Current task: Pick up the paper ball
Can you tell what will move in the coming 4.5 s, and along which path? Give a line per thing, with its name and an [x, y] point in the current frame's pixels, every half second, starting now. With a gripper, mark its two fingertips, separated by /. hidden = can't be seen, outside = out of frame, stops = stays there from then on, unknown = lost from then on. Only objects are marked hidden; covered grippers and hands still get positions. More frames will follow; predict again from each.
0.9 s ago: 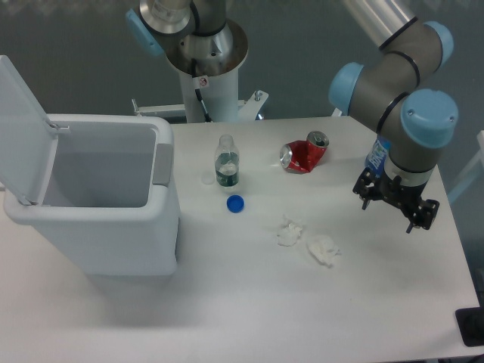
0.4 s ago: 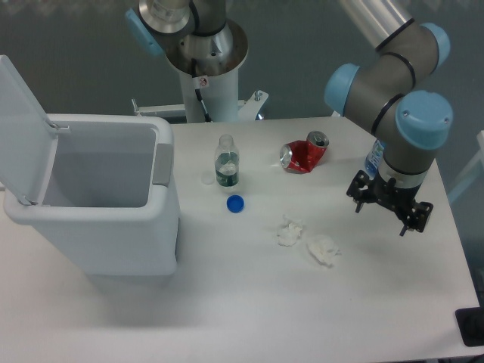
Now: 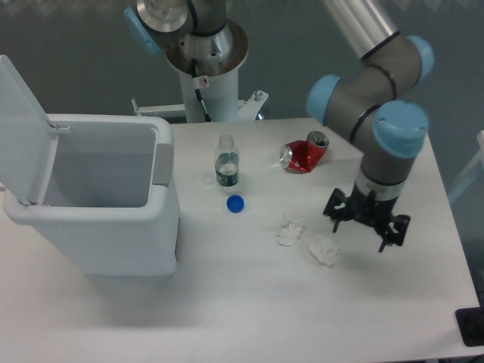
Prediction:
crumpled white paper ball: [323, 250] [323, 250] [323, 250] [323, 250] [323, 250] [323, 250] [325, 254] [327, 259] [346, 266] [389, 265]
gripper: [379, 247]/[336, 230] [348, 266]/[312, 242] [352, 297]/[322, 266] [349, 277]/[324, 244] [336, 267]/[317, 234] [336, 266]/[318, 237] [331, 262]/[320, 244] [329, 254]/[329, 254] [346, 258]/[346, 258] [396, 257]/[396, 257]

